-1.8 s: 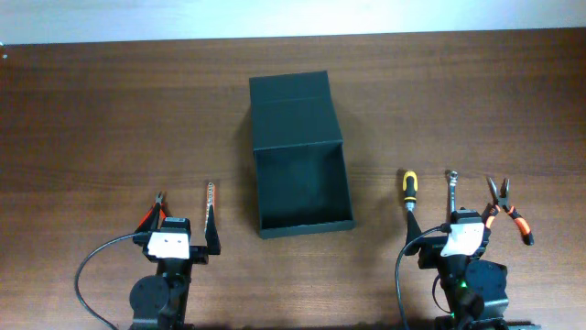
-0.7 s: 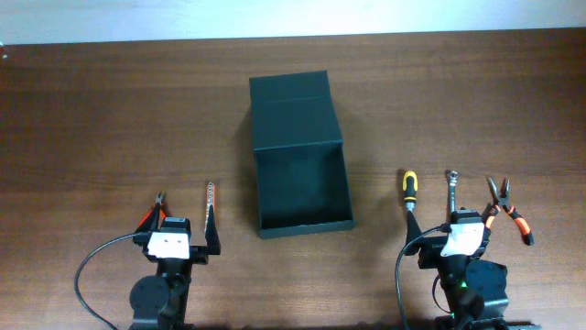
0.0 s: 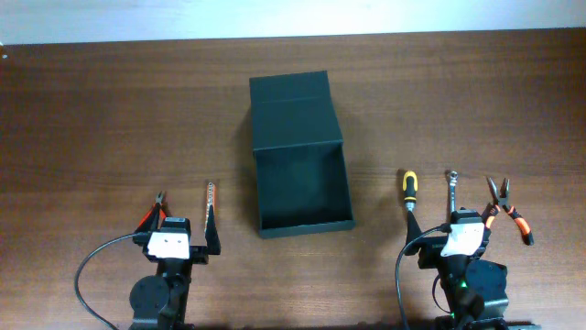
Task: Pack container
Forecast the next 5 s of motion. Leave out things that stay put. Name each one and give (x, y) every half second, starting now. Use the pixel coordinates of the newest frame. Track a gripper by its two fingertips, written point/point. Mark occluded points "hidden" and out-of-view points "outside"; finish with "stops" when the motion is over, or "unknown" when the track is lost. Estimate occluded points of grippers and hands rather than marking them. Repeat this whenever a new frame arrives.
yellow and black screwdriver: (409, 197) (409, 197) (409, 197) (409, 197) (409, 197) (409, 197) (411, 197) (413, 196) (415, 193) (413, 185) (414, 177)
robot's left gripper: (160, 204)/(210, 206) (148, 206)/(202, 206) (151, 189)/(204, 190) (160, 192)/(209, 193) stops
robot's right gripper: (411, 214)/(458, 210) (422, 200)/(471, 198) (420, 193)/(473, 195) (392, 179)/(437, 182) (397, 191)/(438, 197) (395, 192)/(436, 197) (395, 194)/(433, 197) (410, 194)/(418, 195) (410, 192)/(417, 193) (408, 184)/(414, 185) (408, 182)/(413, 183)

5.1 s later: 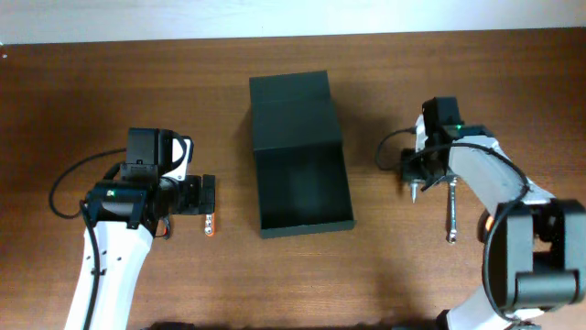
yellow and black screwdriver: (415, 175) (321, 190) (309, 201) (309, 209) stops
robot's right gripper: (410, 172)/(414, 173) (318, 188)/(320, 183) (300, 204)/(301, 199) (299, 211)/(309, 178) (428, 123)/(486, 119) (461, 142)/(516, 150) (430, 188)/(474, 196) (423, 197)/(465, 202) (421, 200)/(462, 204) (428, 198)/(452, 201) (430, 198)/(451, 200)

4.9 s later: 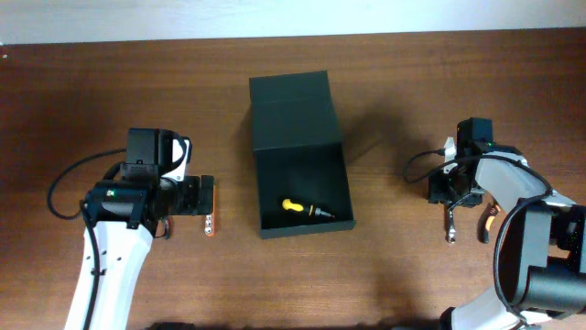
silver wrench: (451, 207) (451, 207) (451, 207) (450, 207) (420, 198) (370, 183) (327, 174) (314, 186) (304, 196) stops
robot's right gripper: (430, 198)/(450, 200) (429, 204)/(451, 208) (441, 215)/(452, 218) (448, 217)/(448, 217) (445, 211)/(446, 212) (428, 166)/(429, 166) (314, 177)/(314, 177) (308, 188)/(309, 188) (310, 189)/(322, 167) (465, 135)/(507, 137) (484, 195)/(519, 210)

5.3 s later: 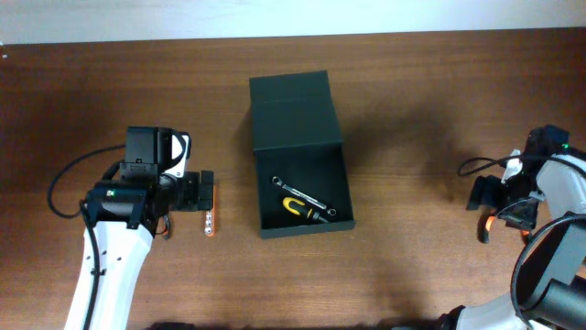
orange and black long-nose pliers: (504, 212) (501, 210) (498, 208) (494, 208) (489, 209) (450, 175) (338, 180) (305, 190) stops
robot's left gripper: (157, 185)/(207, 186) (157, 185)/(207, 187) (157, 185)/(207, 187) (157, 185)/(207, 187) (157, 186)/(207, 187) (157, 186)/(207, 187) (138, 187)/(190, 184) (124, 197)/(177, 190) (125, 198)/(177, 190) (167, 198)/(214, 198) (191, 214)/(231, 212)
robot's right gripper: (470, 207)/(506, 222) (466, 204)/(502, 220) (469, 204)/(496, 216) (481, 208)/(483, 209) (479, 209)/(480, 209) (449, 136)/(450, 136) (315, 169)/(315, 168) (308, 195)/(309, 193) (302, 199)/(319, 164) (432, 79)/(490, 66) (447, 102)/(500, 100)

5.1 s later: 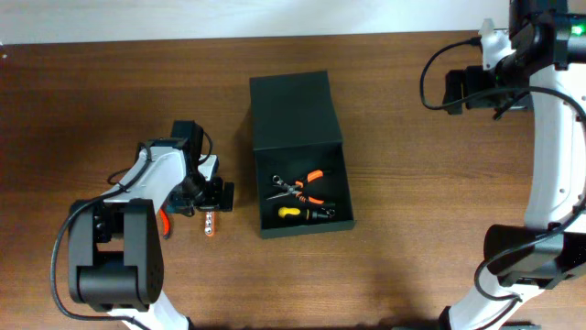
orange socket rail: (210, 208) (207, 208) (204, 209) (220, 186) (265, 127) (299, 186) (297, 198) (295, 209) stops
robot's left gripper: (190, 211)/(230, 209) (185, 206)/(224, 205) (201, 205)/(208, 205) (205, 205)/(208, 205) (270, 121)/(274, 124) (308, 181)/(310, 184) (291, 175)/(303, 195) (161, 117)/(208, 132) (127, 168)/(180, 165) (145, 222)/(189, 210) (144, 219)/(186, 204)

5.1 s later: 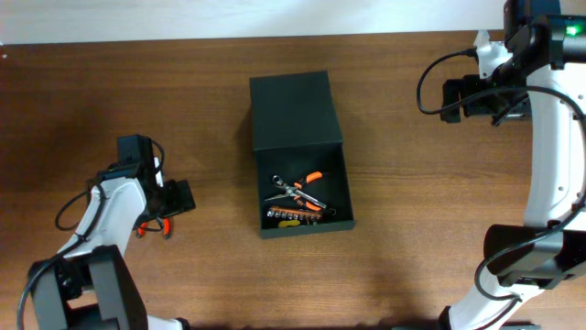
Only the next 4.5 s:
small red cutting pliers: (155, 216) (155, 216) (157, 214) (159, 212) (162, 210) (173, 187) (208, 163) (301, 166) (303, 177) (304, 187)
robot's left gripper: (145, 219)/(187, 204) (153, 222)/(194, 208) (166, 217)/(190, 208) (169, 215)/(186, 209) (174, 213)/(181, 211) (177, 212)/(178, 211) (221, 134)/(222, 134) (309, 174)/(309, 175) (300, 191)/(308, 206) (292, 159)/(305, 178)
robot's right gripper: (443, 117)/(494, 115) (443, 117)/(494, 115) (443, 119)/(494, 117) (443, 119)/(494, 117) (443, 119)/(494, 117) (443, 119)/(494, 117) (443, 119)/(494, 117) (442, 119)/(492, 117) (441, 118)/(487, 117) (452, 114)/(465, 114)

